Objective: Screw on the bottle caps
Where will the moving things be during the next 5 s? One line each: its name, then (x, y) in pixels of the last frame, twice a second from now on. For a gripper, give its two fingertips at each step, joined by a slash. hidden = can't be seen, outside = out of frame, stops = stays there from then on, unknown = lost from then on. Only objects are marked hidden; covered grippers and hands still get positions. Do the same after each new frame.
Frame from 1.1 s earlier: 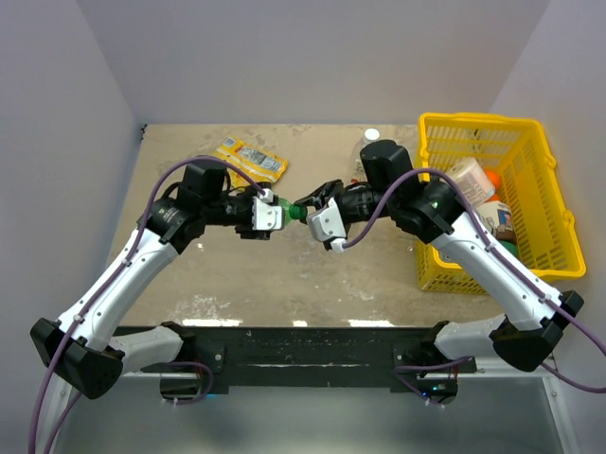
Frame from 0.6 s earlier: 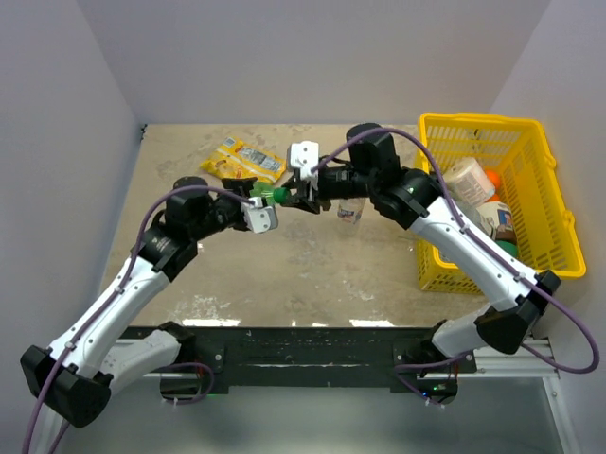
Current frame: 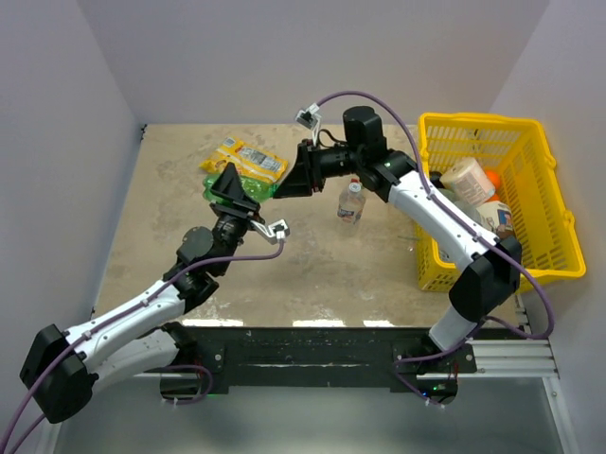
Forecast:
green plastic bottle with cap: (239, 188) (251, 196) (267, 213) (267, 214) (265, 211) (253, 198) (247, 199) (252, 202) (265, 214) (270, 221) (270, 220)
robot's left gripper: (237, 165)/(241, 177) (245, 178)/(249, 200) (275, 206)/(276, 231) (277, 207)/(278, 233) (277, 206)/(278, 232) (253, 181)/(263, 205) (242, 173)/(248, 189) (253, 183)/(258, 202) (274, 211)/(280, 236) stops
robot's right gripper: (274, 193)/(276, 190) (317, 143)/(325, 119) (307, 221)/(301, 191) (301, 226)/(294, 206) (295, 221)/(291, 209) (275, 198)/(276, 185) (276, 196)/(280, 192) (294, 159)/(299, 151) (306, 215)/(302, 180) (300, 229)/(293, 201) (292, 225)/(288, 209)

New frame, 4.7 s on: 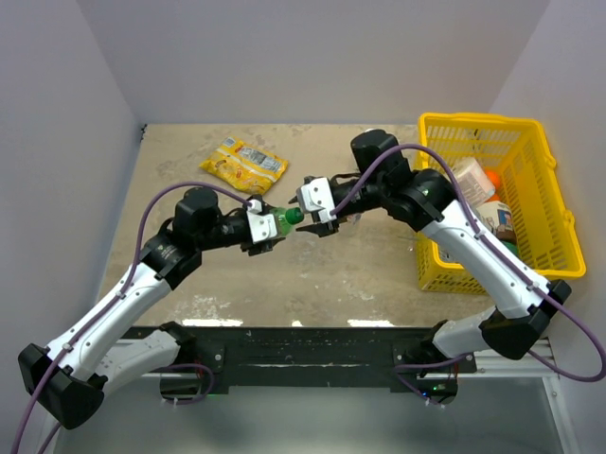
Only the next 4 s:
green plastic bottle with cap: (270, 220) (266, 216) (265, 213) (290, 229) (329, 252) (328, 255) stops
robot's left gripper: (279, 210)/(285, 236) (277, 208)/(284, 234) (264, 190)/(279, 223) (253, 205)/(268, 243) stops
robot's right gripper: (296, 228)/(289, 203) (289, 221)/(286, 208) (275, 203)/(278, 193) (311, 230)/(314, 220) (328, 247)/(331, 238) (328, 251)/(331, 241) (326, 253)/(331, 237) (328, 247)/(340, 213) unknown

